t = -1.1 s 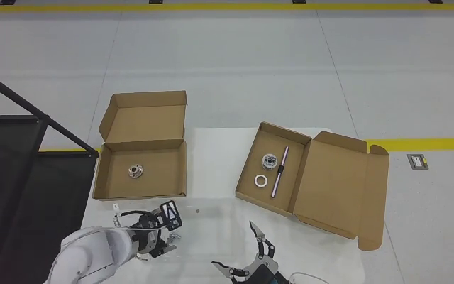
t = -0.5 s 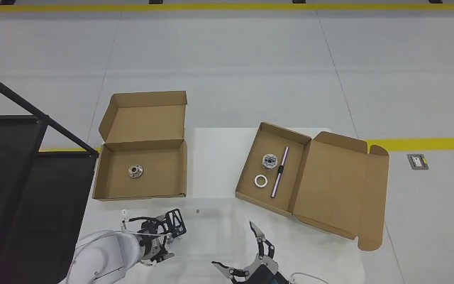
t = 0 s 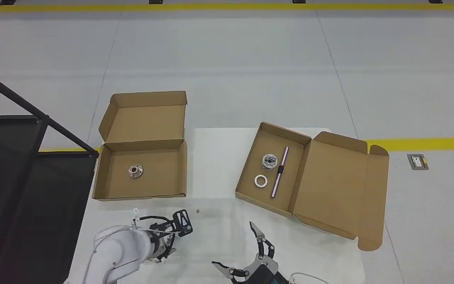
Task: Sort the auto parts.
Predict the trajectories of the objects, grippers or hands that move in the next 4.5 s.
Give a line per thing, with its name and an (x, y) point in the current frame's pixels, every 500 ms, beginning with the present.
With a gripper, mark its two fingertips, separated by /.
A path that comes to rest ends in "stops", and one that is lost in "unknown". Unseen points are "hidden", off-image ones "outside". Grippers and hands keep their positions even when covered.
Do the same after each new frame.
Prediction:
small metal part with shaft: (174, 239) (174, 239) (174, 228) (174, 217) (157, 193) (151, 174) (153, 164) (157, 165) stops
robot's left gripper: (166, 223)/(175, 256) (166, 225)/(175, 257) (172, 233)/(175, 243) (177, 220)/(177, 222) (157, 192)/(158, 193) (152, 179)/(153, 180) (153, 162)/(154, 163) (156, 165)/(160, 167) (152, 154)/(168, 164) (155, 160)/(168, 178)

